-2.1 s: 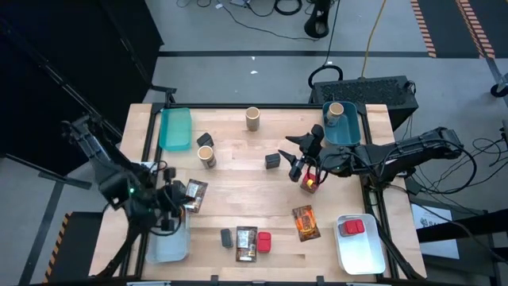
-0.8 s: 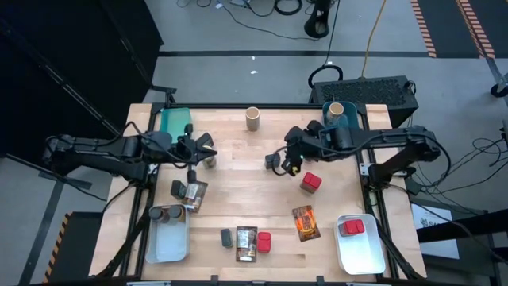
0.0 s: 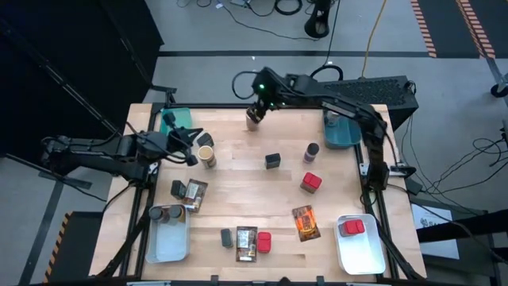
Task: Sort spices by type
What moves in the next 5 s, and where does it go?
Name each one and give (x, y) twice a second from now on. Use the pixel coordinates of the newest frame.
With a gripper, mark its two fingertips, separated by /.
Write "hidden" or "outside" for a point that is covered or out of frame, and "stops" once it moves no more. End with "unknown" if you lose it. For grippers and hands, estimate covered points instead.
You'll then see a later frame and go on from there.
spice jar with tan lid: (252, 119) (252, 119) (252, 119) (252, 119) (252, 119) (254, 117) (271, 107) (306, 106) (320, 108) (334, 121) (335, 124)
robot's right gripper: (253, 109)/(264, 99) (246, 111)/(260, 102) (243, 113)/(256, 105) (245, 117)/(258, 110) (247, 117)/(257, 111) (248, 115)/(258, 109) (266, 103)/(276, 95) (301, 102)/(313, 95) (313, 104)/(325, 99) (332, 116)/(344, 114) (335, 118)/(347, 117)

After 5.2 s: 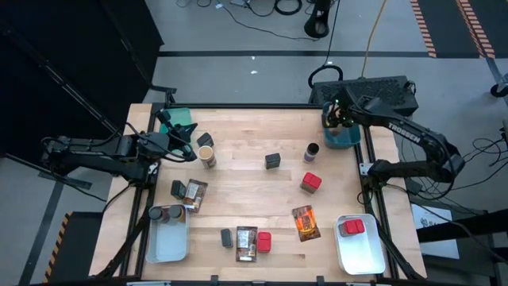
robot's right gripper: (332, 120)/(345, 119) (328, 121)/(340, 120) (329, 123)/(341, 122) (328, 122)/(340, 120) (328, 123)/(341, 121) (327, 122)/(342, 120) (325, 124)/(337, 122) (347, 145)/(347, 145) (351, 154)/(351, 154) (355, 147)/(355, 147) (355, 146)/(355, 146)

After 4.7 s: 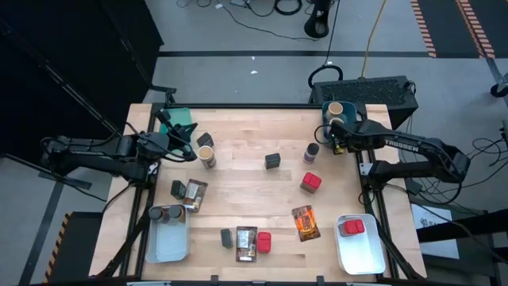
robot's left gripper: (197, 124)/(197, 124) (201, 128)/(201, 128) (218, 154)/(218, 154) (227, 178)/(227, 178) (224, 185)/(224, 186) (202, 189)/(202, 189) (203, 187)/(204, 187) (202, 188)/(203, 188) stops
robot's right gripper: (356, 145)/(356, 145) (349, 151)/(349, 151) (328, 141)/(328, 141) (317, 130)/(317, 130) stops

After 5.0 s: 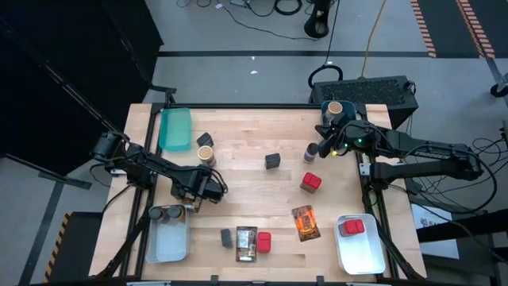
dark brown seasoning packet: (194, 195) (194, 195) (195, 196) (196, 196) (197, 197) (198, 199) hidden hidden hidden hidden (179, 125)
robot's left gripper: (200, 188)/(204, 191) (202, 190)/(206, 193) (202, 191)/(208, 194) (202, 190)/(208, 193) (206, 192)/(206, 192) (210, 188)/(210, 188) (199, 140)/(199, 140) (174, 116)/(174, 116) (172, 112)/(173, 112) (178, 119)/(179, 119) (174, 117)/(174, 118)

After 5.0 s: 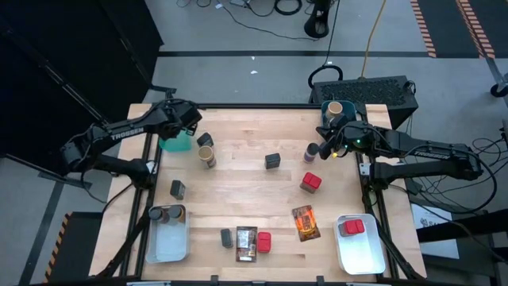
robot's left gripper: (174, 117)/(174, 118) (178, 116)/(180, 117) (177, 114)/(182, 116) (199, 128)/(203, 131) (207, 141)/(210, 146) (208, 150)/(211, 156) stops
robot's right gripper: (316, 129)/(316, 129) (316, 129)/(316, 129) (316, 129)/(316, 129) (310, 141)/(310, 141) (304, 153)/(304, 153) (299, 157)/(299, 157) (323, 177)/(324, 175) (310, 183)/(318, 171) (308, 186)/(317, 169) (311, 186)/(319, 171) (313, 187)/(318, 177)

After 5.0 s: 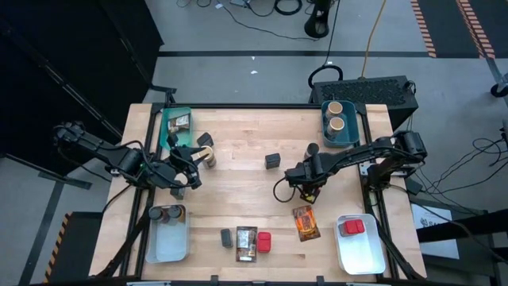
robot's right gripper: (314, 187)/(318, 178) (313, 181)/(317, 171) (335, 202)/(333, 191) (363, 240)/(359, 228) (366, 250)/(362, 237) (364, 252)/(361, 240) (364, 252)/(362, 240) (363, 253)/(361, 240) (357, 252)/(355, 239) (357, 253)/(355, 240) (357, 249)/(357, 236)

